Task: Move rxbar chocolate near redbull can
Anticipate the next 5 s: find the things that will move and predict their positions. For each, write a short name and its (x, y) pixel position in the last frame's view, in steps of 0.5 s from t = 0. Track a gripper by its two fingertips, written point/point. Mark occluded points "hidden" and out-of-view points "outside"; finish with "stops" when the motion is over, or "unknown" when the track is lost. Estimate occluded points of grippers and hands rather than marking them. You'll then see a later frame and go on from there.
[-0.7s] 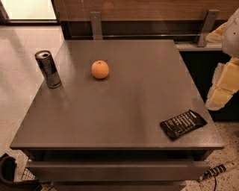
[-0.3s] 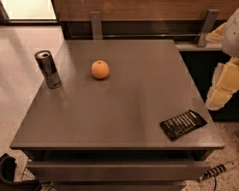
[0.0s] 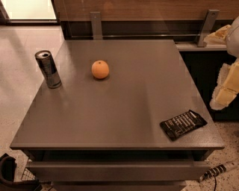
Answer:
black rxbar chocolate bar: (183, 125) (183, 125) (183, 125) (183, 125) (183, 125) (183, 125) (183, 125) (183, 124) (183, 122) (182, 119) (181, 112)
robot gripper: (204, 40)/(213, 107) (197, 57)/(217, 120) (191, 67)/(215, 128) (186, 74)/(209, 133) (182, 82)/(203, 138) (178, 90)/(197, 141) (175, 97)/(190, 141) (173, 104)/(183, 135) (172, 108)/(179, 130) (172, 108)/(177, 125) (170, 103)/(174, 118)

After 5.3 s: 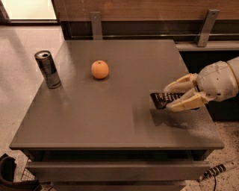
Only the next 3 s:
black rxbar chocolate bar: (174, 101) (142, 88) (109, 83) (85, 90) (75, 94) (70, 95) (66, 95)
robot gripper: (164, 91)/(167, 107) (133, 77)/(134, 92) (100, 73)/(100, 87) (78, 80)/(76, 95) (67, 84)/(65, 98) (62, 85)/(61, 99) (58, 86)/(56, 101)

